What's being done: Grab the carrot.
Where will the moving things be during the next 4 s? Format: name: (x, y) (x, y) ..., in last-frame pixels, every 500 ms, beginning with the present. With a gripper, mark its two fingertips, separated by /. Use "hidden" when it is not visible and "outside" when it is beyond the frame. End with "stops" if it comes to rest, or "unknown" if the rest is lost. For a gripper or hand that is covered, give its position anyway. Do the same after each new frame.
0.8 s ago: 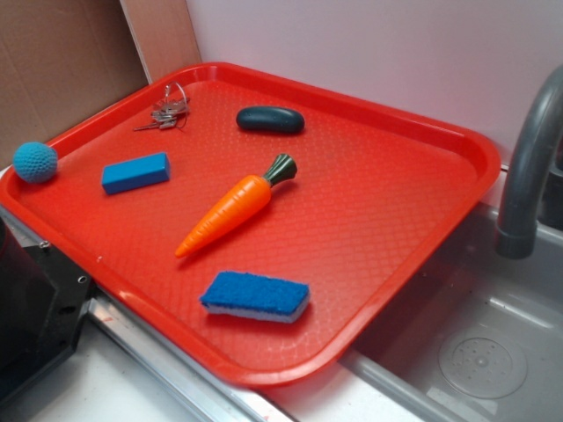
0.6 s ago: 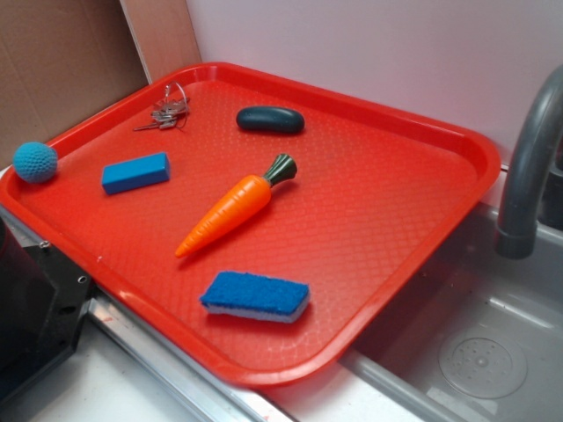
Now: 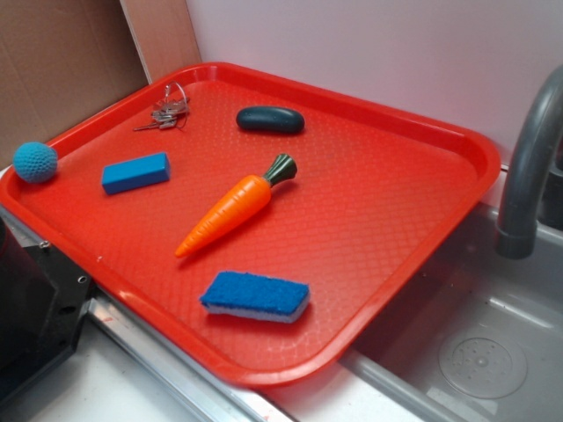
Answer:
orange toy carrot: (238, 204) (238, 204) (238, 204) (238, 204) (238, 204) (240, 207) (247, 216) (232, 204) (152, 131)
robot's right gripper: outside outside (180, 64)/(243, 86) (178, 94)/(242, 122) (180, 96)/(243, 124) (226, 185)/(280, 223) (237, 204)/(285, 238) (240, 210)/(276, 234) (166, 158)/(212, 176)

